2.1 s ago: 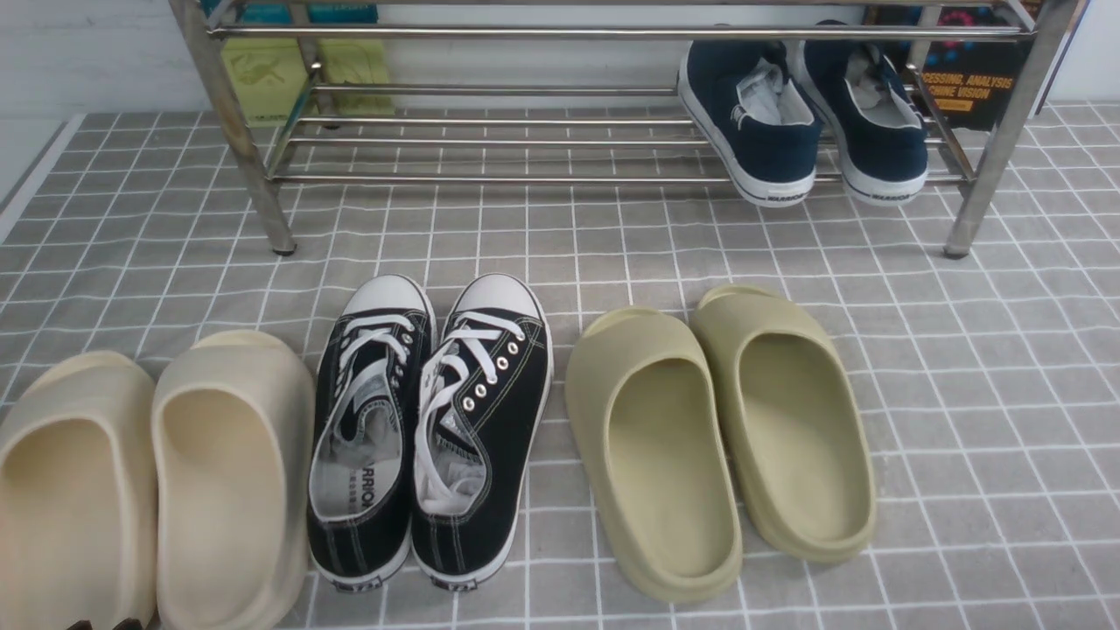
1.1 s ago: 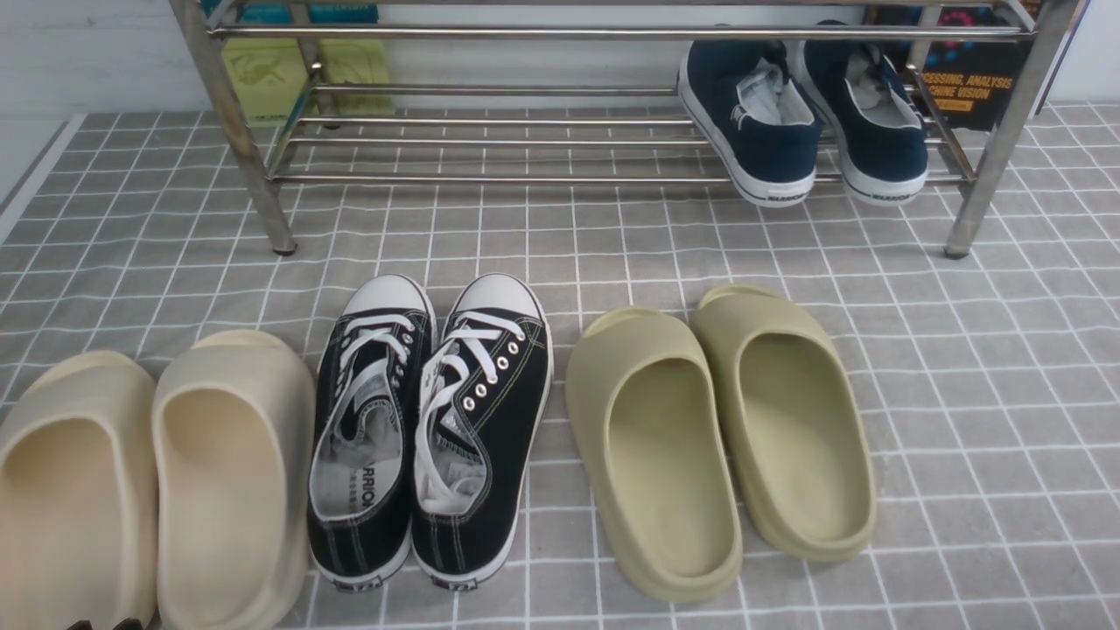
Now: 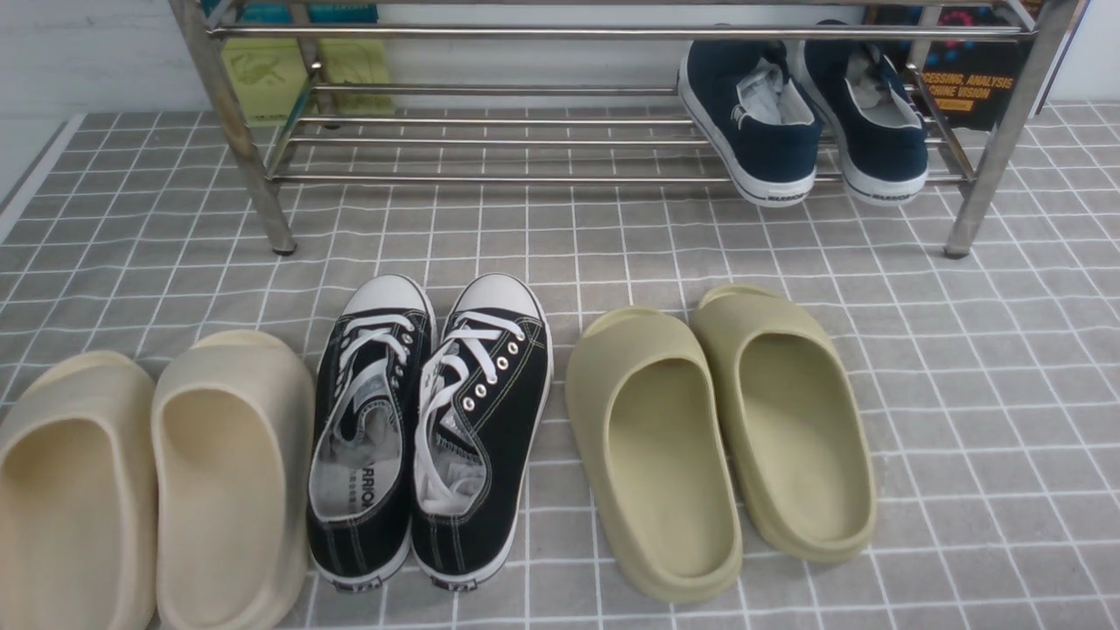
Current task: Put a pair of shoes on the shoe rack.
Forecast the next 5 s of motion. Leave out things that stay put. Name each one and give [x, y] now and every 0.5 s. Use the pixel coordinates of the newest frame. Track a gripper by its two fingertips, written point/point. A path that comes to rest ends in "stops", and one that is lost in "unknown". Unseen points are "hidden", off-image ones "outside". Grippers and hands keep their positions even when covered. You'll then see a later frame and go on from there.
black canvas sneaker: [369, 430] [369, 430] [369, 430] [369, 430] [368, 357] [402, 227] [420, 140] stops
black canvas sneaker: [479, 430] [479, 430] [479, 430] [479, 430] [479, 430] [479, 430] [479, 430] [479, 430] [479, 430] [484, 430] [507, 365]
robot's left gripper: outside outside [216, 430]/[216, 430] [303, 444]/[342, 434] [325, 442]/[325, 442] [350, 255]/[350, 255] [392, 143]/[392, 143] [378, 124]/[410, 116] [344, 202]/[388, 193] [435, 459]/[469, 459] [451, 418]/[451, 418]

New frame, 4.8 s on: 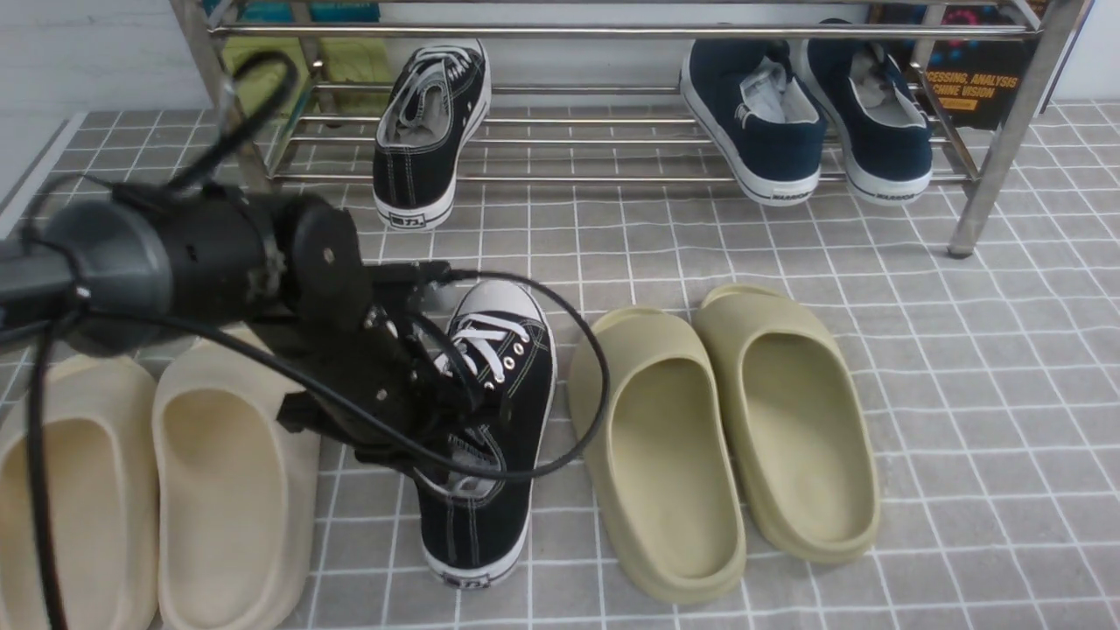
black canvas sneaker: [487, 430] [541, 251] [562, 155] [560, 136] stops
robot's left gripper: [453, 455]/[453, 455] [490, 279]/[490, 279] [521, 164]/[521, 164] [533, 138]/[533, 138] [514, 119]/[547, 108] outside outside [205, 510]/[205, 510] outside [135, 628]/[135, 628] outside

